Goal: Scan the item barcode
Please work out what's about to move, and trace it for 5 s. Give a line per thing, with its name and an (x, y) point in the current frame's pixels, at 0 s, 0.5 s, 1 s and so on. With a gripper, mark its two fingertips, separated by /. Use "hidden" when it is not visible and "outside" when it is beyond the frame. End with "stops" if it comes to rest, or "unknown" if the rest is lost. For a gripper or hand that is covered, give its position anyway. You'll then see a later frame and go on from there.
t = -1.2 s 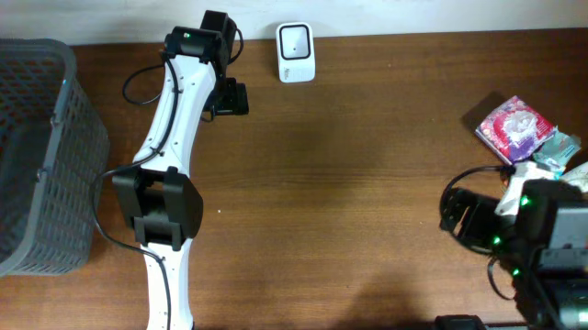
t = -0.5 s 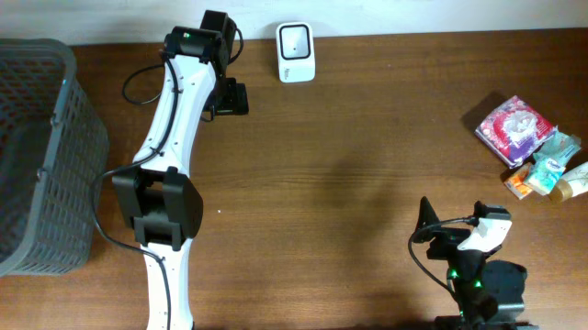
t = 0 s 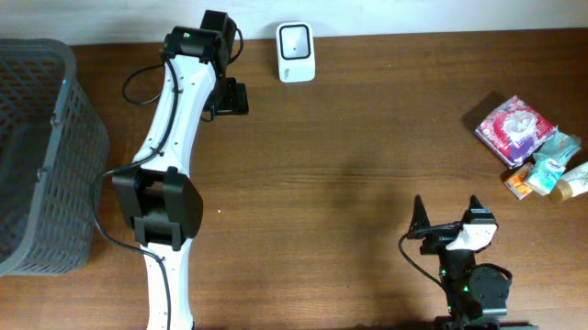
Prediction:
robot's left gripper: (190, 116)/(235, 113) (190, 116)/(235, 113) (190, 116)/(234, 113) (177, 118)/(226, 111) (169, 215)/(216, 206) (157, 217)/(203, 209) (151, 210)/(200, 208) (144, 212)/(193, 207) stops

